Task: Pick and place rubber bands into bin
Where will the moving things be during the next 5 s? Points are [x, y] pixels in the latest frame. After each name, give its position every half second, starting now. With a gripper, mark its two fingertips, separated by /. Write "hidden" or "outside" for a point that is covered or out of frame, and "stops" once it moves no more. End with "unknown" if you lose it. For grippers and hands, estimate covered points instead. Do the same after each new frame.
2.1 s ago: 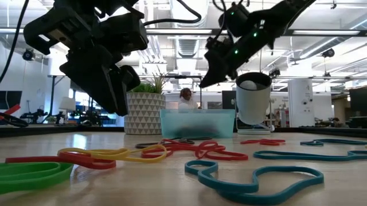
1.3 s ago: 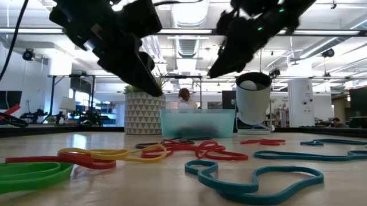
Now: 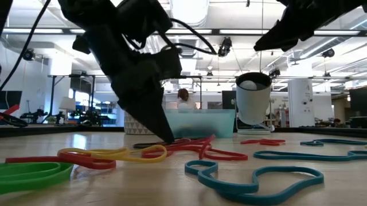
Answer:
robot's left gripper: [169, 139]/[171, 139] [168, 133]/[169, 134] [165, 141]/[166, 142] [165, 141]/[166, 142] [166, 142]/[166, 142] [172, 131]/[172, 131] [178, 107]/[178, 107] [172, 118]/[173, 117] [172, 124]/[173, 123] [171, 139]/[171, 140] [171, 139]/[171, 140]

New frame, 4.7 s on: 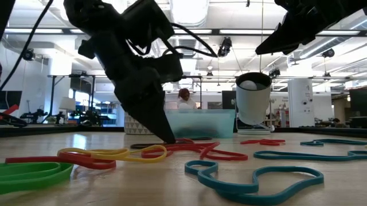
red rubber band: [194, 146] [194, 146] [194, 141] [194, 135] [193, 111] [191, 84] [192, 83] [194, 105] [195, 120] [195, 125] [195, 125]
robot's left gripper: [170, 140]/[171, 141] [169, 141]/[169, 141] [169, 138]/[169, 138] [177, 116]/[177, 116] [185, 65]/[185, 65] [186, 43]/[186, 43] [189, 56]/[189, 56] [200, 80]/[202, 80] [191, 67]/[193, 66] [162, 51]/[161, 45] [123, 95]/[120, 89]
robot's right gripper: [257, 51]/[256, 53] [257, 51]/[256, 53] [257, 52]/[256, 53] [258, 53]/[257, 54] [258, 53]/[257, 55] [258, 53]/[257, 55] [259, 55]/[257, 57] [261, 62]/[260, 63] [263, 67]/[262, 67] [264, 68]/[263, 69] [274, 91]/[272, 92]

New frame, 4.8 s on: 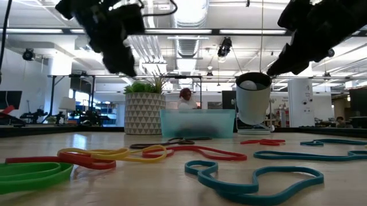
red rubber band: [263, 142] [263, 142] [263, 142] [262, 142] [261, 142] [253, 126] [221, 92] [207, 81] [206, 103] [205, 123] [205, 124]
robot's left gripper: [135, 76]/[133, 70] [116, 101]/[112, 96] [116, 97]/[111, 91] [117, 96]/[112, 91] [117, 97]/[112, 91] [117, 97]/[112, 91] [119, 95]/[114, 89] [120, 94]/[115, 88] [120, 94]/[115, 88] [120, 94]/[115, 88] [117, 113]/[112, 109]
robot's right gripper: [269, 72]/[267, 74] [272, 122]/[269, 121] [261, 139]/[258, 138] [272, 151]/[264, 148] [273, 154]/[273, 154] [258, 114]/[258, 114] [219, 73]/[219, 73] [207, 71]/[207, 71] [210, 79]/[210, 79] [206, 79]/[208, 80] [210, 64]/[206, 67]

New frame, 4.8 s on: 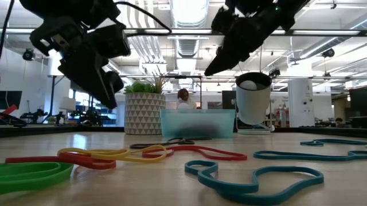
yellow rubber band: [115, 154] [115, 154] [115, 154] [115, 154] [115, 154] [115, 154] [121, 153] [131, 153] [136, 152] stops
robot's left gripper: [114, 107]/[108, 102] [134, 103]/[125, 98] [144, 120]/[132, 117] [149, 138]/[139, 139] [148, 152]/[137, 153] [146, 153]/[140, 154] [144, 142]/[143, 142] [167, 55]/[166, 55] [157, 42]/[157, 42] [155, 118]/[153, 118] [159, 130]/[146, 131]
robot's right gripper: [207, 72]/[205, 75] [217, 55]/[212, 59] [227, 59]/[224, 60] [228, 57]/[225, 58] [228, 57]/[225, 58] [228, 57]/[226, 58] [231, 60]/[228, 61] [233, 63]/[231, 64] stops

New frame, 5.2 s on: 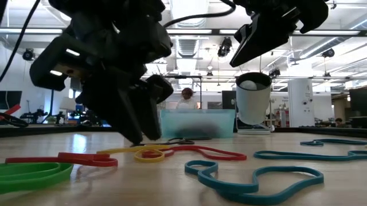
yellow rubber band: [136, 152] [136, 152] [137, 152] [143, 151] [147, 124] [169, 95] [195, 65] [192, 82] [186, 109] [181, 124] [181, 124]
robot's left gripper: [155, 139]/[140, 140] [153, 148]/[138, 150] [153, 154]/[141, 156] [147, 156]/[146, 156] [149, 115]/[149, 115] [174, 67]/[174, 67] [192, 56]/[192, 56] [186, 69]/[186, 69] [188, 85]/[190, 88] [189, 58]/[191, 60] [171, 28]/[169, 28]
robot's right gripper: [234, 65]/[232, 66] [234, 65]/[232, 66] [234, 65]/[232, 66] [234, 65]/[232, 66] [235, 67]/[233, 67] [236, 67]/[233, 68] [236, 67]/[233, 68] [236, 67]/[233, 67] [235, 67]/[233, 67] [240, 75]/[238, 76] [284, 104]/[281, 105]

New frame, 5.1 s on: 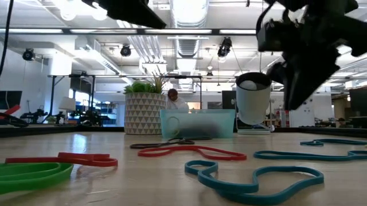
teal rubber band: [334, 142] [334, 142] [334, 142] [334, 142] [333, 142] [328, 142] [319, 140] [283, 118] [247, 97] [211, 75] [211, 94]
robot's left gripper: [166, 28]/[163, 27] [146, 37]/[140, 35] [126, 45]/[119, 44] [118, 40]/[111, 37] stops
robot's right gripper: [291, 109]/[287, 110] [326, 127]/[322, 126] [337, 135]/[327, 132] [351, 149]/[342, 146] [352, 154]/[347, 152] [349, 152]/[349, 152] [327, 139]/[327, 139] [290, 119]/[290, 119] [245, 90]/[245, 90] [213, 64]/[213, 64] [212, 84]/[212, 84]

